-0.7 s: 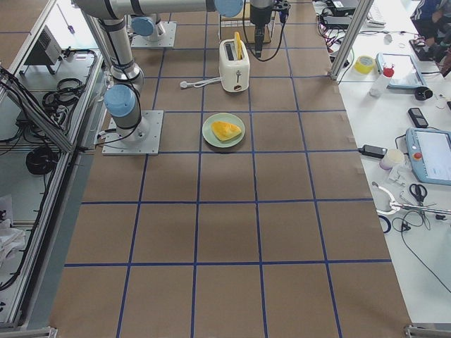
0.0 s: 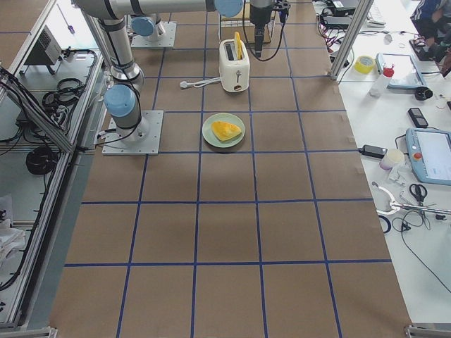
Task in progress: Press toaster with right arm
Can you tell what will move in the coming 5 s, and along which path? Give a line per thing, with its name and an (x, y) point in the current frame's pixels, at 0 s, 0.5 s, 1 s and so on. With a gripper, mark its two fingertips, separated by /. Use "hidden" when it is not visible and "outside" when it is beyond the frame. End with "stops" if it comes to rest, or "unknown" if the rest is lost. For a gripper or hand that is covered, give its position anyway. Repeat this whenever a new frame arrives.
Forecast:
black robot gripper: (259, 56)/(259, 55) (255, 53)/(255, 52) (251, 50)/(251, 48) (244, 60)/(244, 59) (238, 72)/(238, 71) (239, 74)/(239, 73) (239, 75)/(239, 74) (239, 76)/(239, 74) stops

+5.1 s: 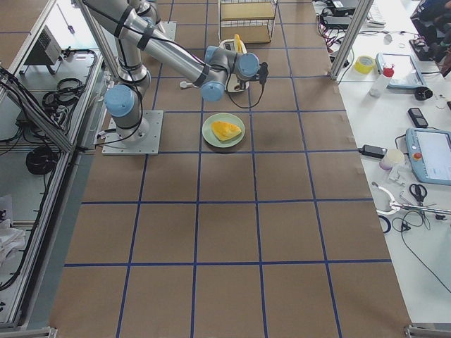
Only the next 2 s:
black robot gripper: (238, 78)/(238, 77) (243, 69)/(243, 67) (247, 61)/(247, 60) (252, 58)/(252, 56) (256, 54)/(256, 53)

